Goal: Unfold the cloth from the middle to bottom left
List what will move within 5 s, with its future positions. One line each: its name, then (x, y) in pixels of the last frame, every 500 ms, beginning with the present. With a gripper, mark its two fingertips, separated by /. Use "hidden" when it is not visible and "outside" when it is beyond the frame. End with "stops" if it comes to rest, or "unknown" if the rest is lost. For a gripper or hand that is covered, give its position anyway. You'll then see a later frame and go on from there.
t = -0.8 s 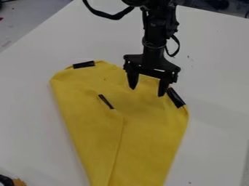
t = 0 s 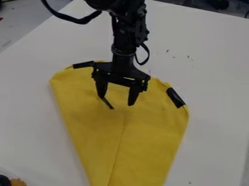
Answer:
yellow cloth: (121, 118) (121, 118) (121, 118) (116, 119) (111, 120) (109, 120) (109, 120) (110, 120) (110, 120) (107, 121) (101, 123)
black gripper: (102, 97)/(130, 105) (106, 103)/(123, 107) (111, 108)/(115, 109) (103, 108)/(117, 111) (96, 108)/(119, 113) (92, 108)/(116, 113) (91, 109)/(110, 113) (90, 110)/(104, 113) (92, 104)/(100, 106) (66, 108)/(72, 112) (33, 124)/(39, 127)

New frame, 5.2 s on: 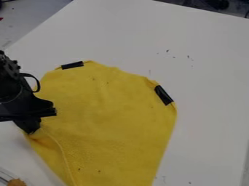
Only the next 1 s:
yellow cloth: (99, 123) (89, 125) (82, 125)
black gripper: (27, 132)/(32, 134) (10, 129)/(19, 133) (0, 120)/(9, 126)

